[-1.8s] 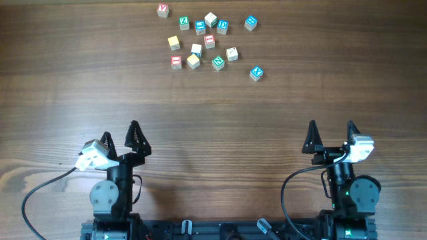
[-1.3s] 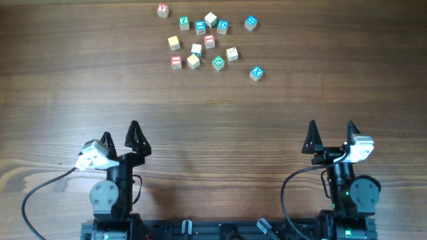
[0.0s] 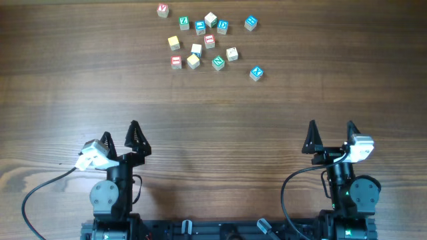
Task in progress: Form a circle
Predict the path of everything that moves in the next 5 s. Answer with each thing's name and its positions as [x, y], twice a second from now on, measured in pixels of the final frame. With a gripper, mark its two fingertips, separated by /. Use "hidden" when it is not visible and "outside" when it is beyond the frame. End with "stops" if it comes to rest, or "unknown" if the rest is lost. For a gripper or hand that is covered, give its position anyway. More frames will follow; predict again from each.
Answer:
robot's left gripper: [108, 133]/[134, 122] [108, 133]/[134, 122] [108, 132]/[134, 122] [96, 128]/[124, 117] [63, 73]/[107, 56] [114, 54]/[147, 43] [163, 70]/[163, 70] [194, 85]/[205, 84] [192, 66]/[208, 64] [189, 60]/[202, 57] [189, 62]/[200, 60]

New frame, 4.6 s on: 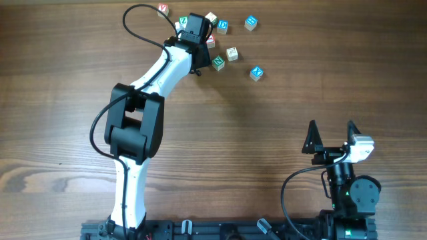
wooden block with yellow face: hidden hidden hidden [199, 77] [199, 77] hidden hidden hidden hidden [211, 117] [211, 117]
robot's left gripper: [189, 61]/[201, 58] [189, 62]/[199, 60] [186, 66]/[196, 64] [182, 80]/[197, 78] [185, 76]/[208, 72] [196, 78]/[207, 77] [193, 72]/[202, 71] [164, 84]/[174, 83] [171, 113]/[182, 111] [180, 114]/[202, 110] [198, 117]/[223, 113]

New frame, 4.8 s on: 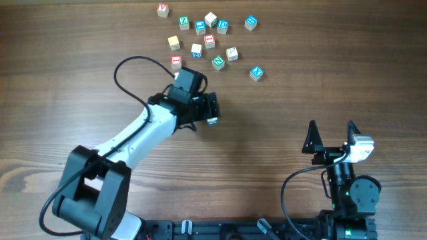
wooden block with yellow face: [211, 117] hidden hidden hidden hidden [187, 105] stops
robot's left gripper: [193, 112]/[217, 107] [201, 117]/[214, 114] [182, 112]/[190, 109] [168, 108]/[179, 103] [169, 107]/[178, 103] [179, 102]/[186, 98] [184, 104]/[192, 99] [161, 90]/[183, 78] [111, 73]/[136, 52] stops

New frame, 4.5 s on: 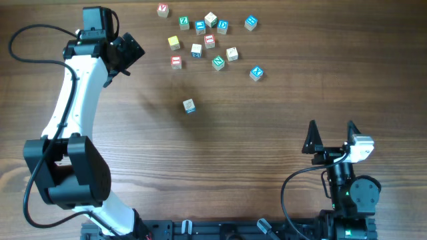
robot's right gripper: [313, 121]/[348, 121] [313, 121]/[348, 121] [317, 117]/[355, 115] [322, 20]/[365, 12] [250, 22]/[273, 24] [207, 69]/[222, 68] [207, 65]/[225, 57] [207, 62]/[222, 55] [213, 59]/[220, 56] [217, 47]/[226, 43] [201, 95]/[210, 94]

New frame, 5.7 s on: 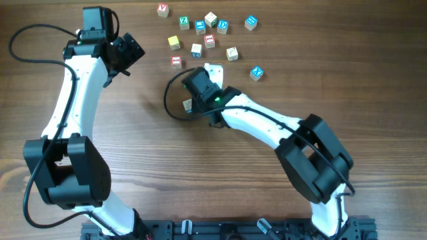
robot's right gripper: [203, 96]/[211, 97] [200, 97]/[214, 98] [219, 86]/[226, 87] [210, 105]/[216, 106] [213, 101]/[219, 102] [207, 92]/[213, 92] [205, 96]/[211, 97] [204, 95]/[210, 95] [217, 101]/[225, 103] [211, 106]/[218, 107] [208, 106]/[215, 107]

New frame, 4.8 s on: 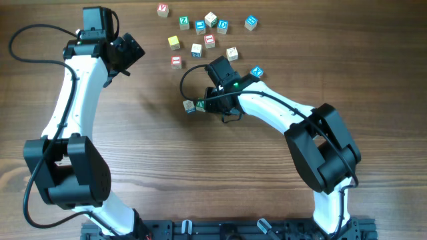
robot's right gripper: [209, 106]/[216, 107] [208, 107]/[214, 108] [239, 50]/[246, 51] [247, 65]/[267, 62] [248, 73]/[264, 67] [252, 70]/[264, 66] [248, 77]/[259, 73] [244, 75]/[258, 70] stops

